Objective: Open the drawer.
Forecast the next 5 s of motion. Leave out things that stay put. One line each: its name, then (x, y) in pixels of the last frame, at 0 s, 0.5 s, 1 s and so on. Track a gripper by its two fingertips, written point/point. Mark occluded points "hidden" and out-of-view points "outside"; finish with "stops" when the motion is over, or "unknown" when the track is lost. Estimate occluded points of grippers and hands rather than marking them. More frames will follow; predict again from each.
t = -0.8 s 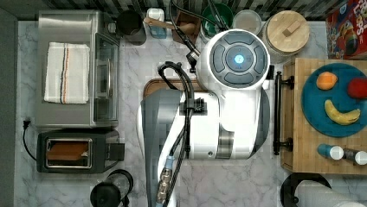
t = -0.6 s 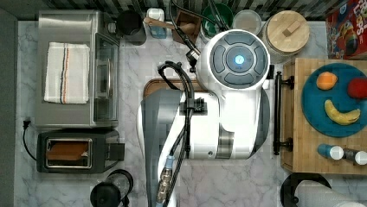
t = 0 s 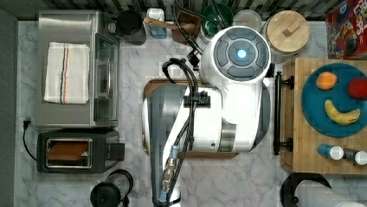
gripper: (224, 87)/(202, 62) (236, 80)/(208, 63) (255, 72)/(224, 66) (286, 82)/(255, 78) (297, 84)/(267, 82) (305, 81)/(276, 81) (301, 85)/(273, 84) (295, 91)/(269, 88) (285, 102)/(261, 100) (281, 115)/(258, 113) (282, 115)/(258, 112)

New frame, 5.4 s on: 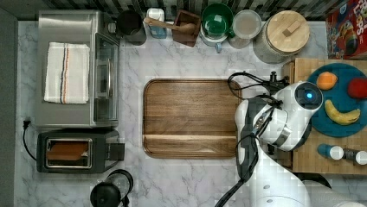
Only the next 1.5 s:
wooden drawer with black handle: (313, 114) (297, 113) (279, 113) (268, 113)
gripper: (277, 114)/(254, 110) (262, 108)/(239, 103) (236, 104)/(215, 97) (225, 102)/(204, 95)

